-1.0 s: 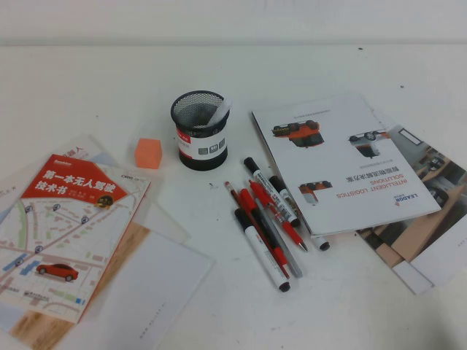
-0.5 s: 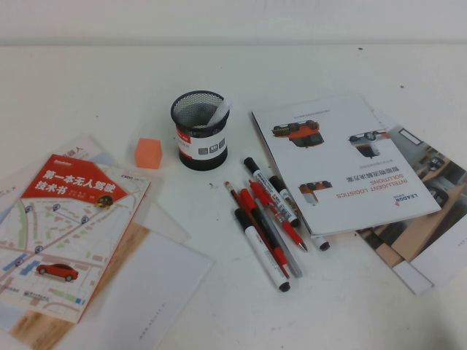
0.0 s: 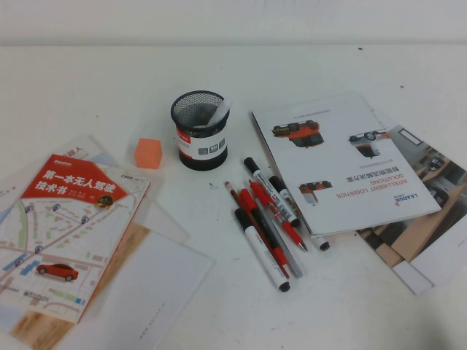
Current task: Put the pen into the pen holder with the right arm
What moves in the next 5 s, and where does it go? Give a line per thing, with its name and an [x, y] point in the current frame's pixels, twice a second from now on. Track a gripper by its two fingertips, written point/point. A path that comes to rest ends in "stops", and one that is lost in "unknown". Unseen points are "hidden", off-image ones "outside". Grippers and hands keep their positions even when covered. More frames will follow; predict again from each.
white marker with black cap: [262, 250] [262, 250] [262, 250] [262, 250] [262, 250] [262, 250] [262, 250] [248, 227] [225, 189] [205, 149] [196, 98]
black robot gripper: outside outside outside [413, 257]/[406, 238] [379, 256]/[378, 238] [323, 255]/[333, 240] [267, 254]/[287, 241] [231, 227]/[254, 216] [209, 183]/[230, 175] [190, 138]/[209, 131] [186, 86]/[202, 79]

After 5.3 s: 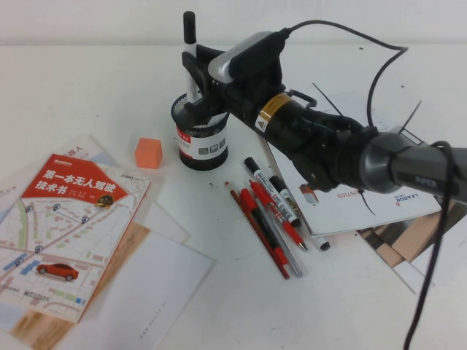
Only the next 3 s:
white marker with black cap: [191, 67] [191, 103] [200, 114] [204, 114] stops
black robot gripper: [184, 55]/[198, 47] [188, 63]/[209, 52] [295, 104]/[308, 90] outside outside outside outside

